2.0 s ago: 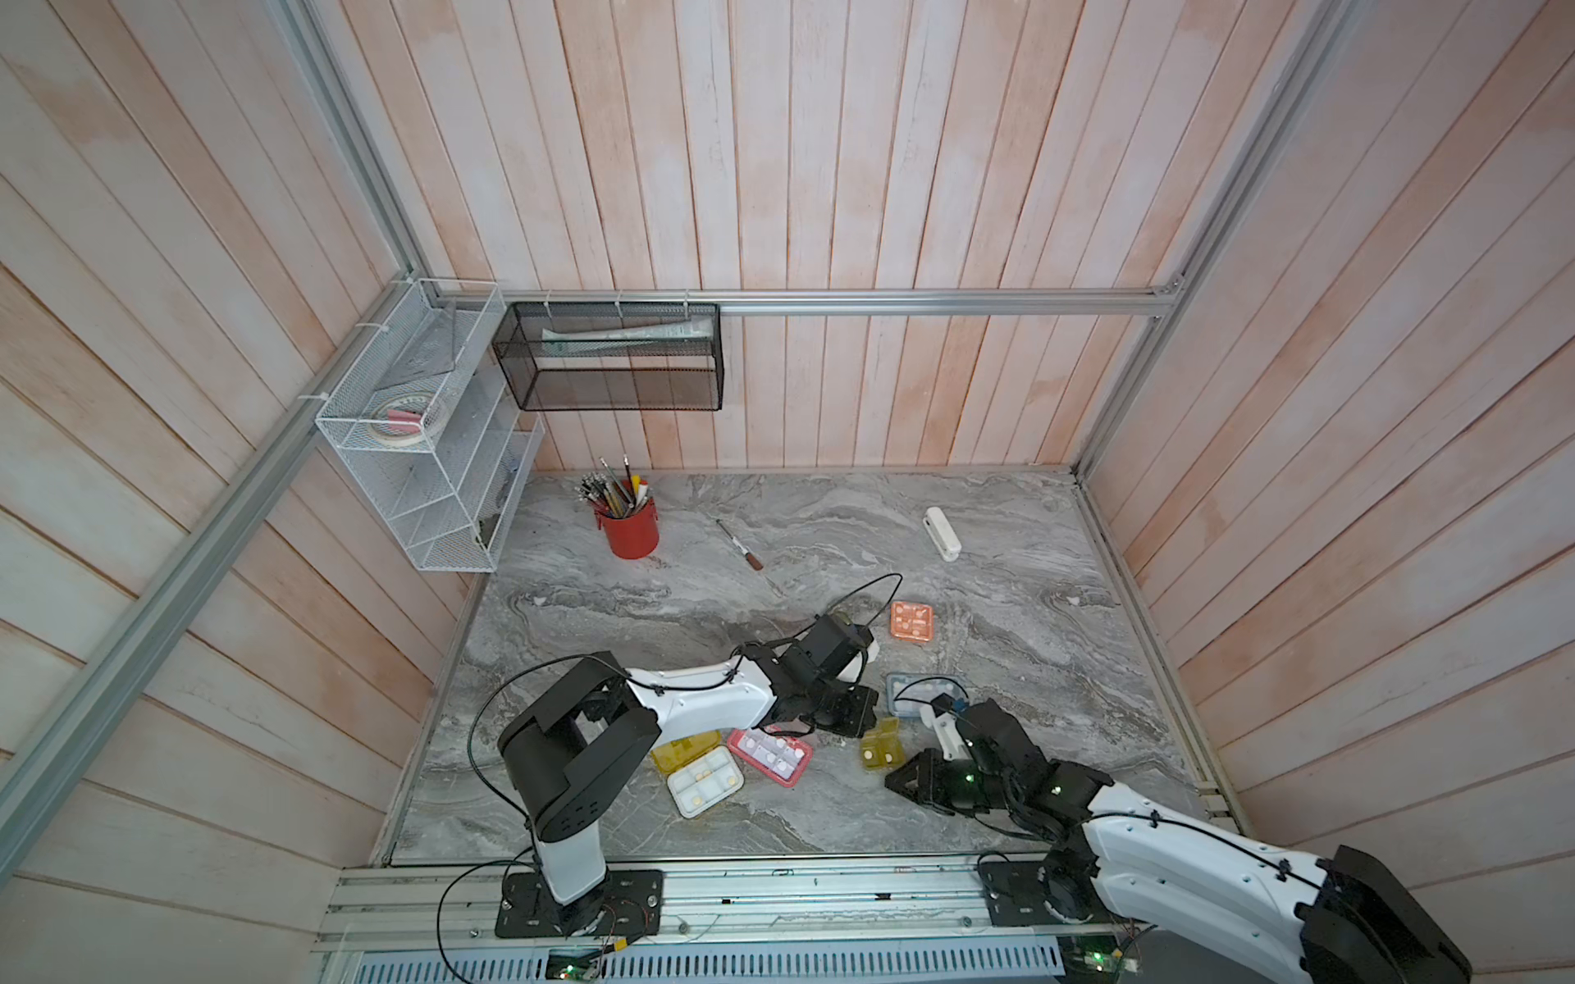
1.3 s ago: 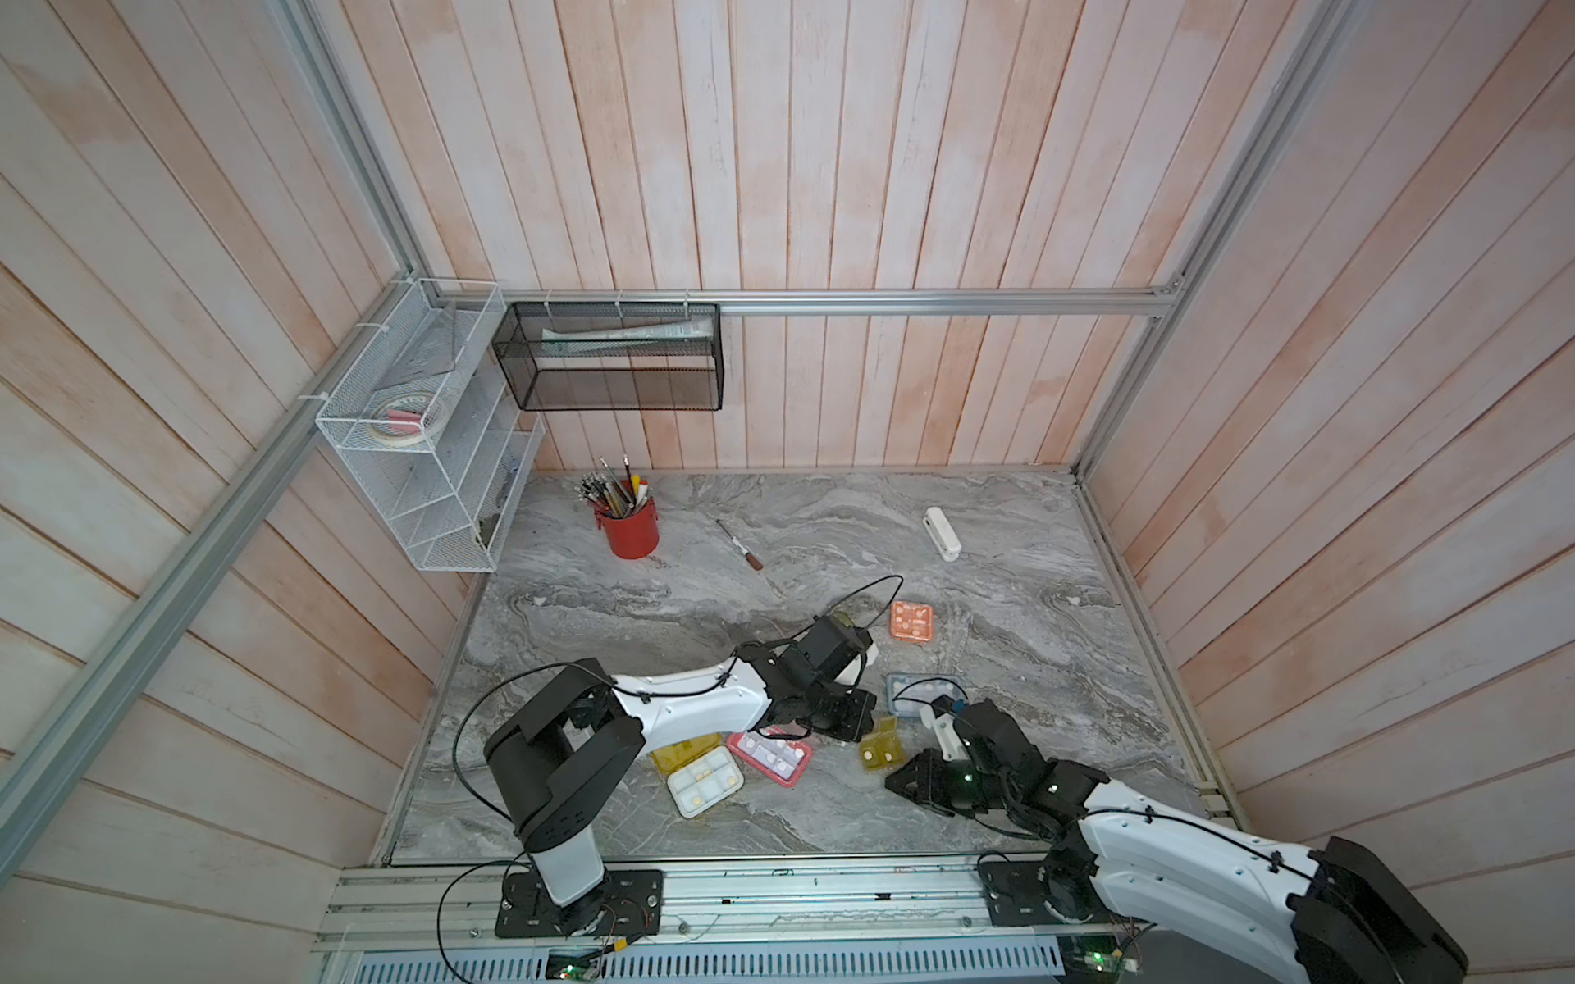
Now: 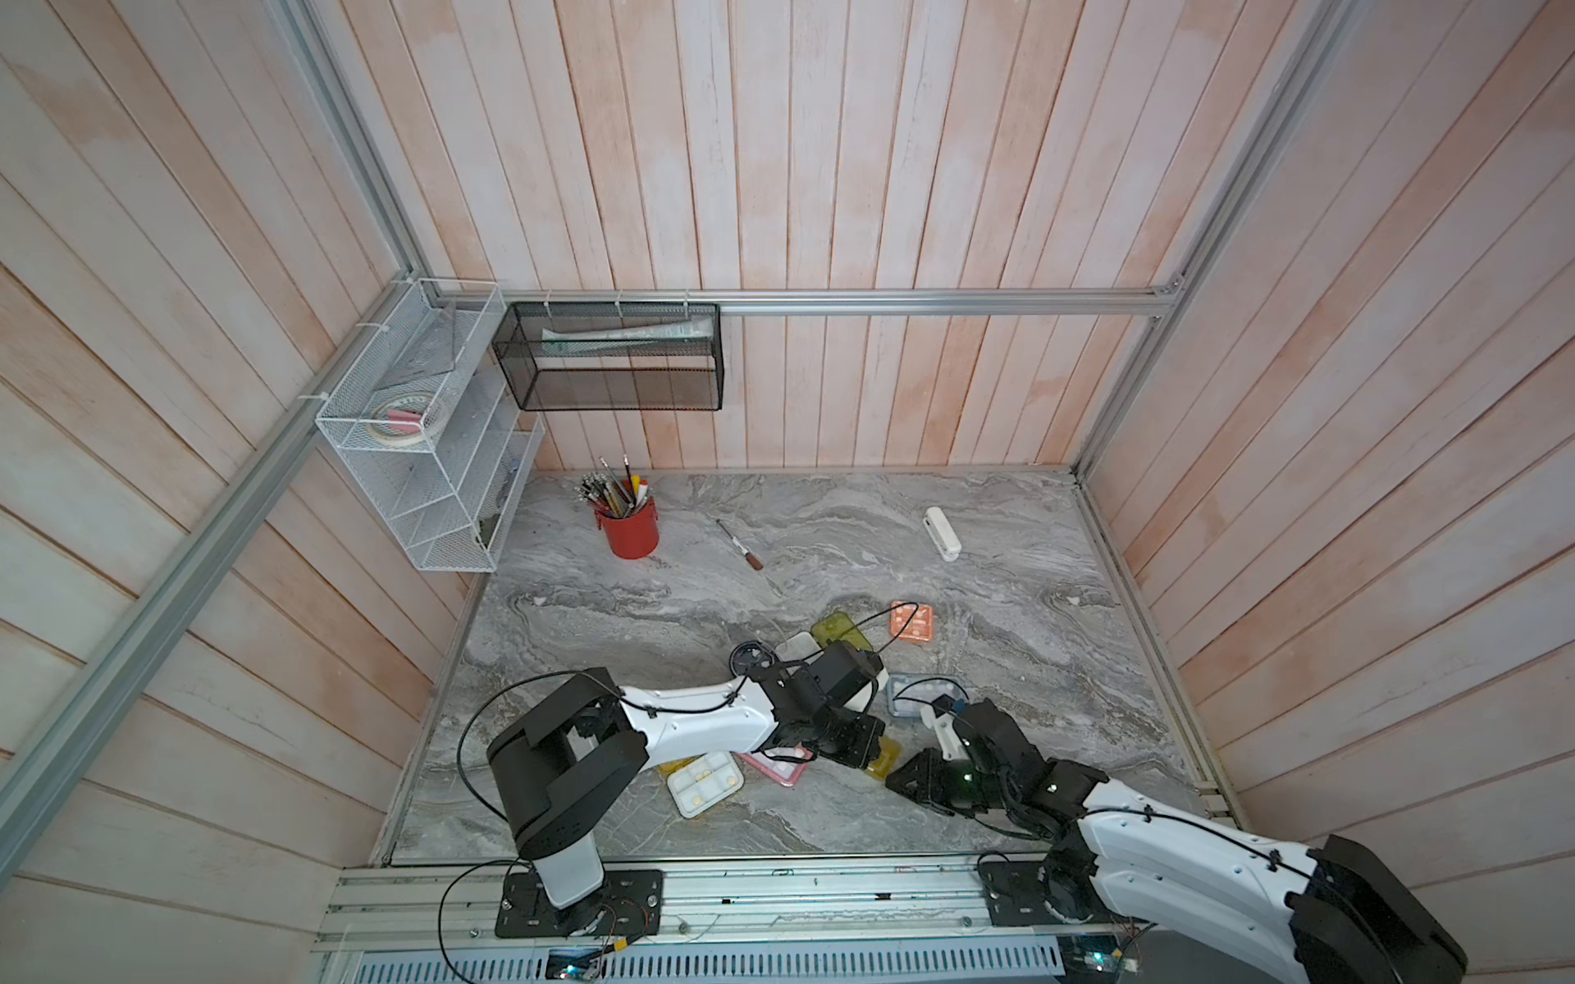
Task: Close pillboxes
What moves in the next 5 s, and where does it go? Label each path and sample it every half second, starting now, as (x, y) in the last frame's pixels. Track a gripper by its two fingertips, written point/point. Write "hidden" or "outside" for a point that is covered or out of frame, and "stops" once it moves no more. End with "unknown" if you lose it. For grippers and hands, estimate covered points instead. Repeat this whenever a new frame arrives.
robot's right gripper: (888, 782)/(896, 785) (894, 769)/(902, 773) (887, 757)/(888, 758) (882, 765)/(882, 765) (884, 773)/(885, 773) (883, 770)/(884, 770) (879, 763)/(880, 764) stops

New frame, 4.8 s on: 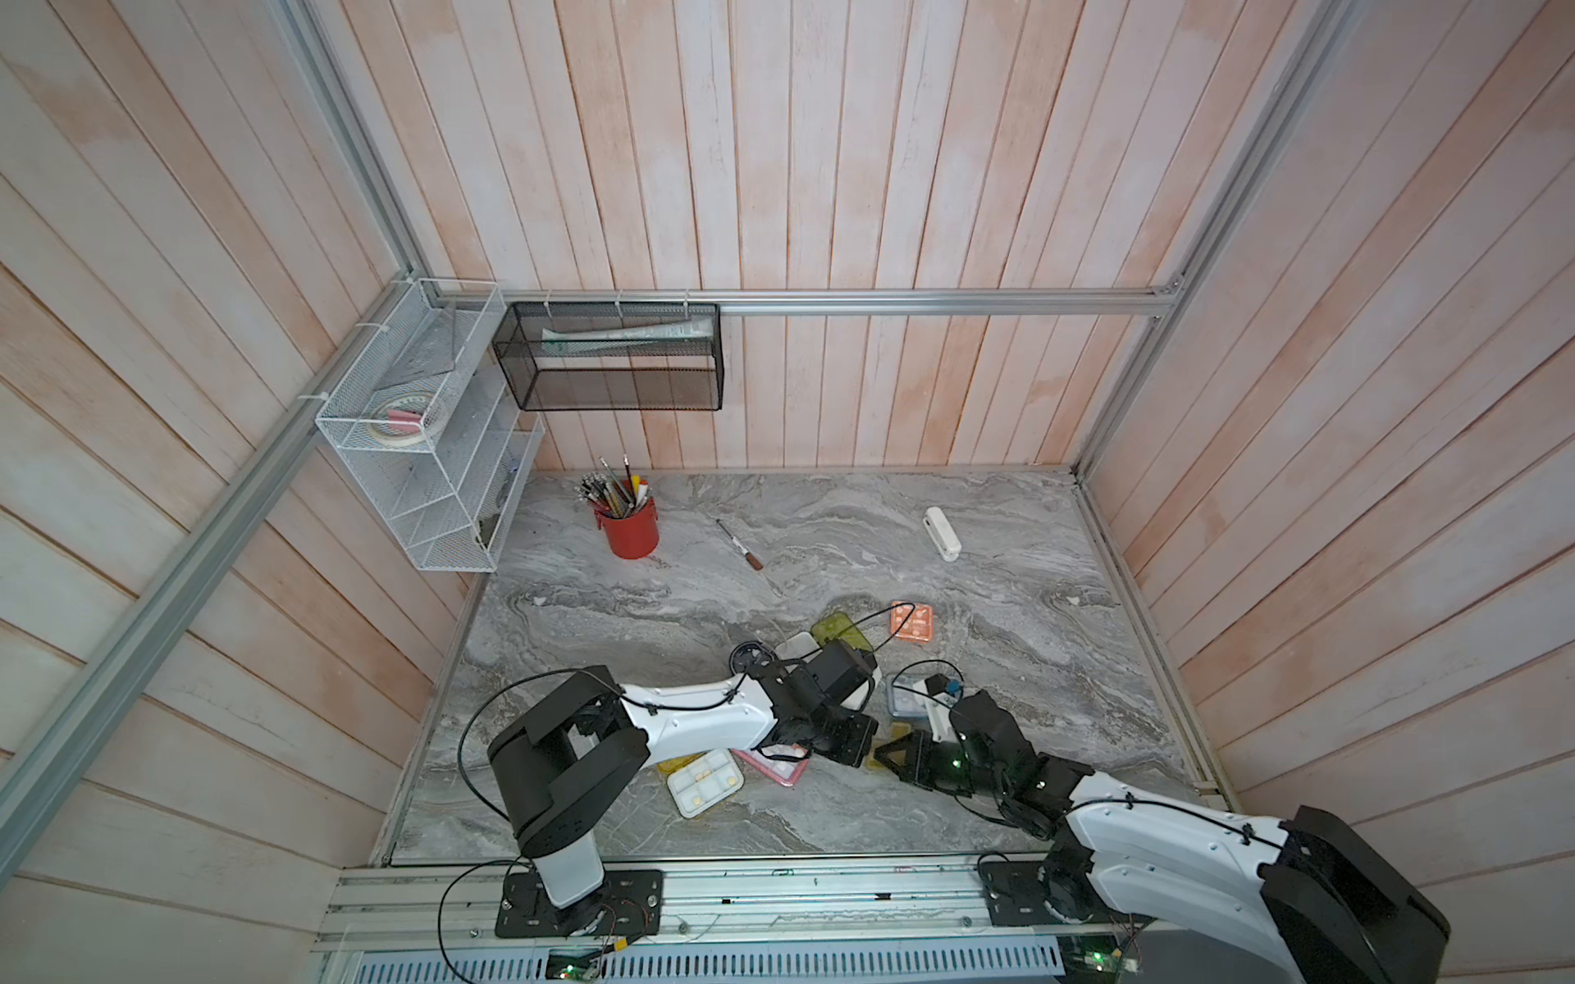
robot's right gripper: (877, 754)/(878, 754) (875, 729)/(875, 730) (921, 694)/(922, 695) (918, 704)/(918, 704) (909, 712)/(910, 712) (903, 724)/(904, 725) (905, 746)/(906, 746) (898, 755)/(899, 755) stops

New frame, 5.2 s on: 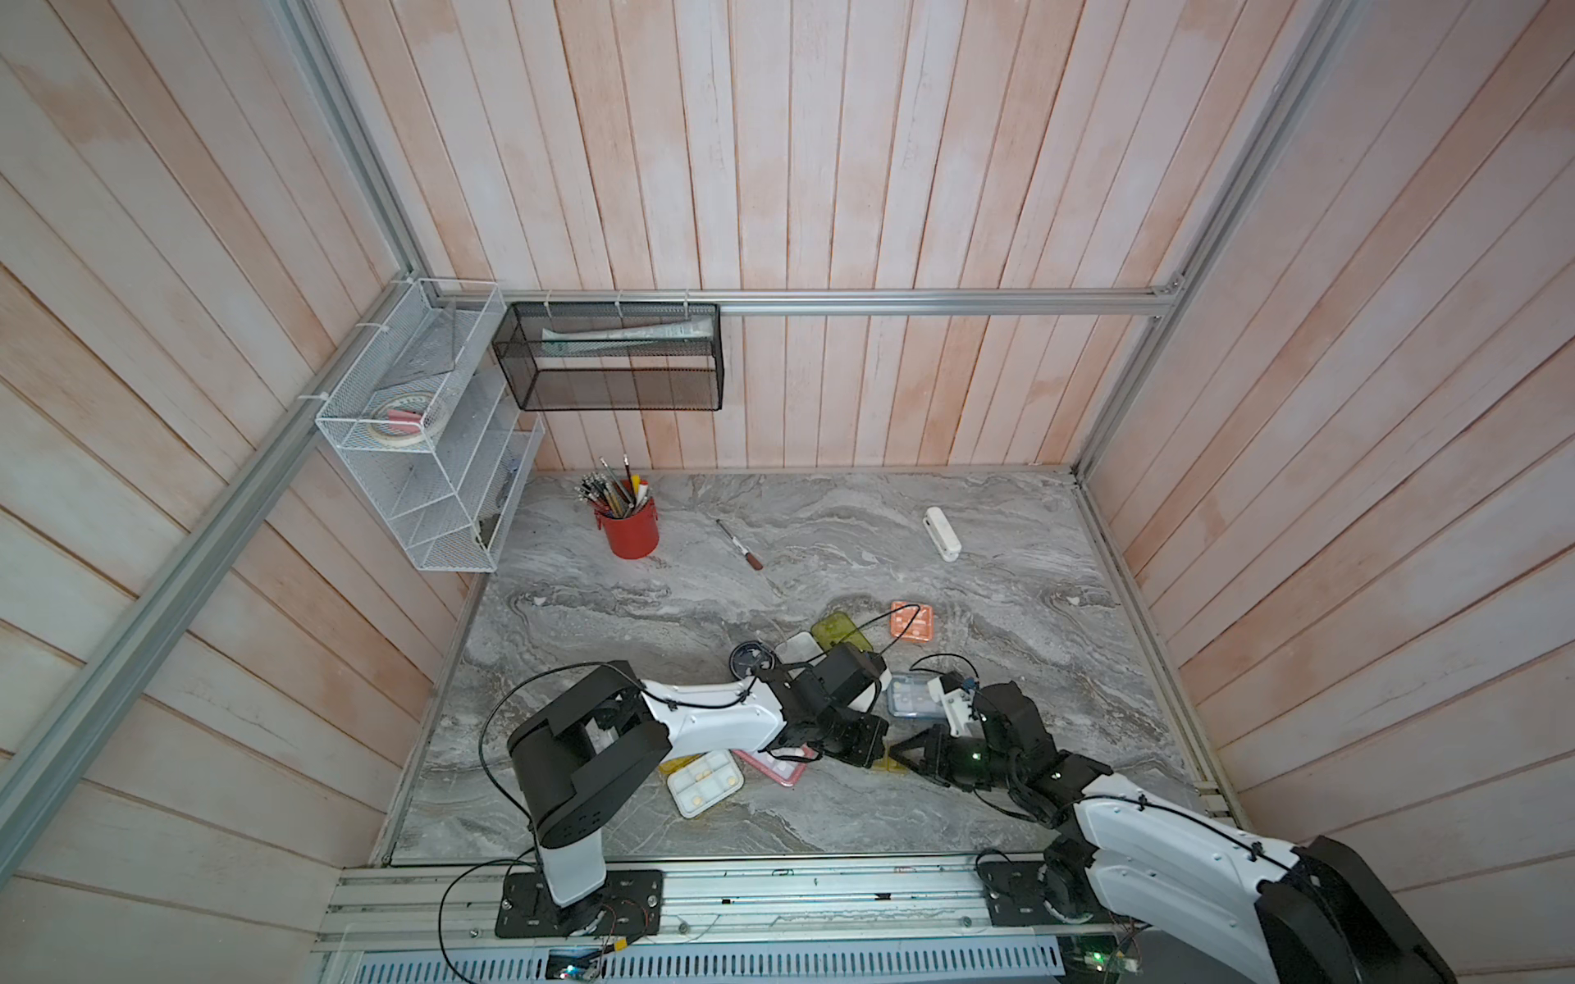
red rectangular pillbox: (770, 753) (770, 753) (770, 753) (770, 753) (768, 753) (768, 755) (784, 763) (797, 775) stops
robot's left gripper: (882, 754)/(882, 754) (877, 724)/(878, 724) (795, 686)/(812, 689) (726, 709)/(753, 709) (733, 710)/(762, 710) (740, 716)/(767, 715) (759, 728)/(779, 728) (773, 734)/(793, 734) stops
robot's right gripper: (892, 752)/(893, 753) (896, 734)/(896, 734) (860, 735)/(874, 738) (801, 743)/(823, 746) (781, 750)/(804, 752) (781, 753)/(803, 757) (776, 755)/(797, 759) (774, 782)/(789, 780) (781, 786)/(784, 786) (784, 784)/(786, 784) (790, 775)/(793, 775)

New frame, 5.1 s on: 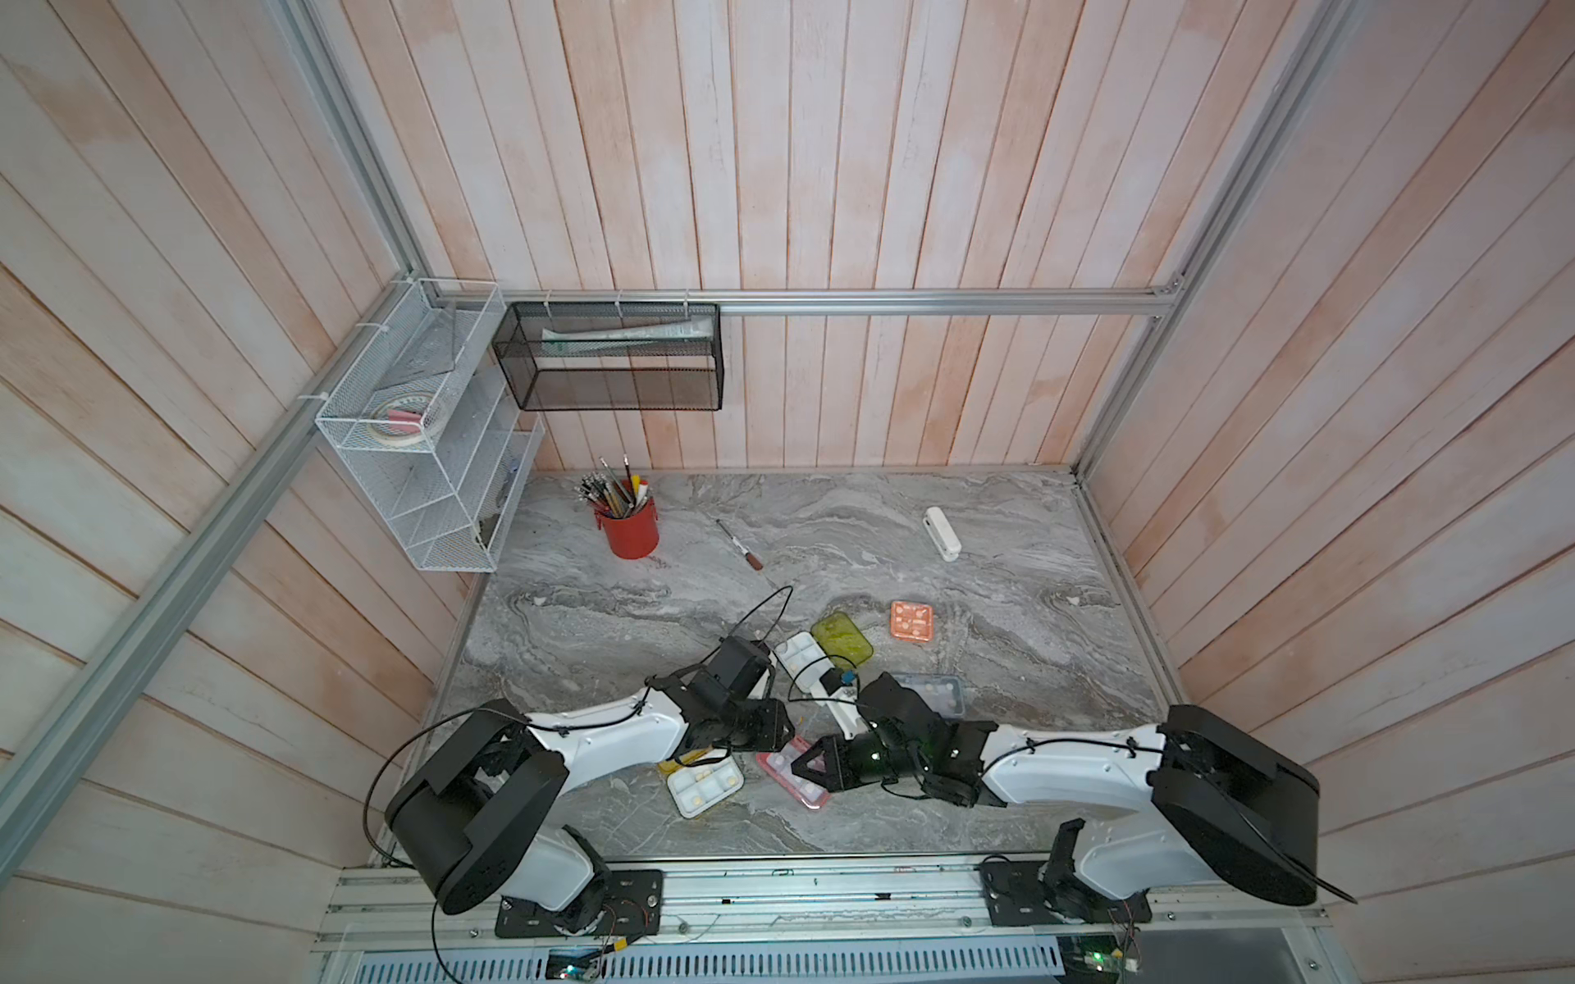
red rectangular pillbox: (795, 775) (805, 769) (816, 763) (825, 758) stops
robot's left gripper: (772, 734)/(793, 735) (764, 734)/(788, 733) (770, 737)/(793, 737) (792, 732)/(814, 730) (787, 689)/(810, 686) (739, 642)/(762, 636) (728, 642)/(747, 635) (728, 654)/(743, 647) (733, 660)/(747, 653) stops
robot's right gripper: (793, 768)/(797, 768) (776, 801)/(782, 799) (798, 801)/(804, 799) (832, 787)/(839, 785) (861, 718)/(880, 721) (844, 663)/(868, 668) (798, 618)/(820, 622) (774, 611)/(794, 617) (757, 622)/(776, 628) (745, 623)/(764, 629) (741, 629)/(760, 635)

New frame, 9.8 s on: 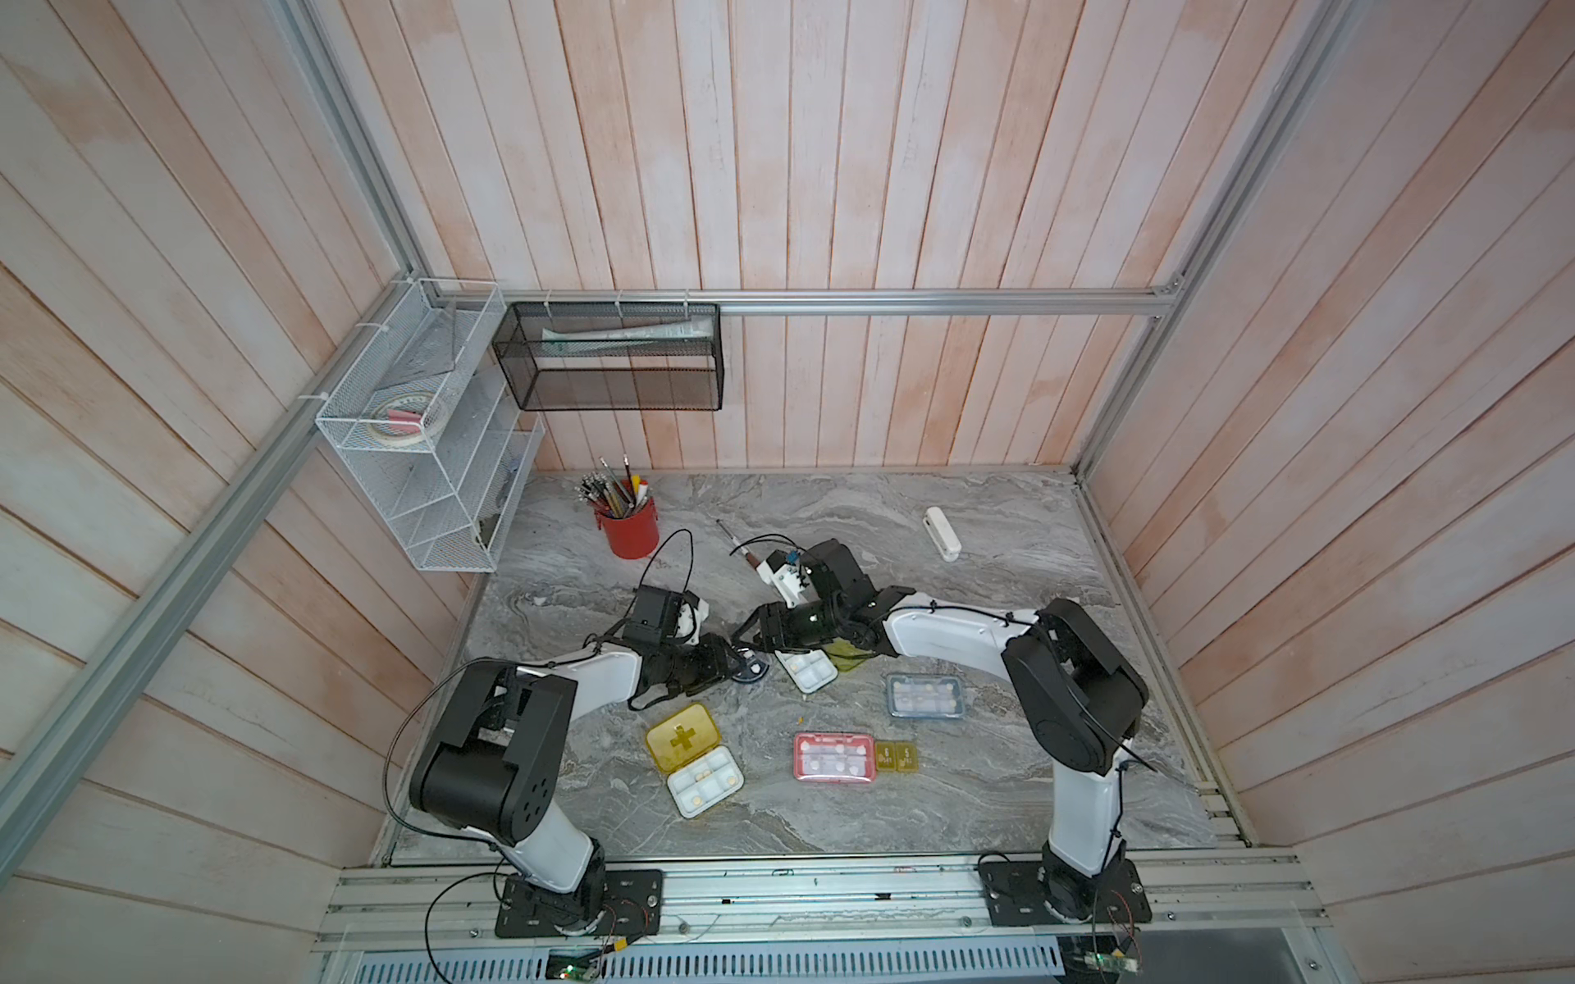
robot's left gripper: (727, 674)/(746, 665) (708, 660)/(728, 651) (693, 654)/(713, 645) (700, 670)/(718, 660) (704, 669)/(719, 660) (706, 668)/(721, 660) (694, 652)/(710, 645) (686, 654)/(702, 647) (687, 653)/(703, 646) (702, 654)/(720, 644) (707, 648)/(723, 639)
robot's right gripper: (731, 642)/(752, 643) (731, 642)/(751, 643) (730, 648)/(750, 650) (716, 652)/(733, 651) (717, 652)/(728, 652) (717, 658)/(725, 658) (717, 658)/(725, 658) (715, 659)/(723, 660) (716, 661)/(724, 662) (735, 651)/(747, 651) (745, 662)/(759, 662)

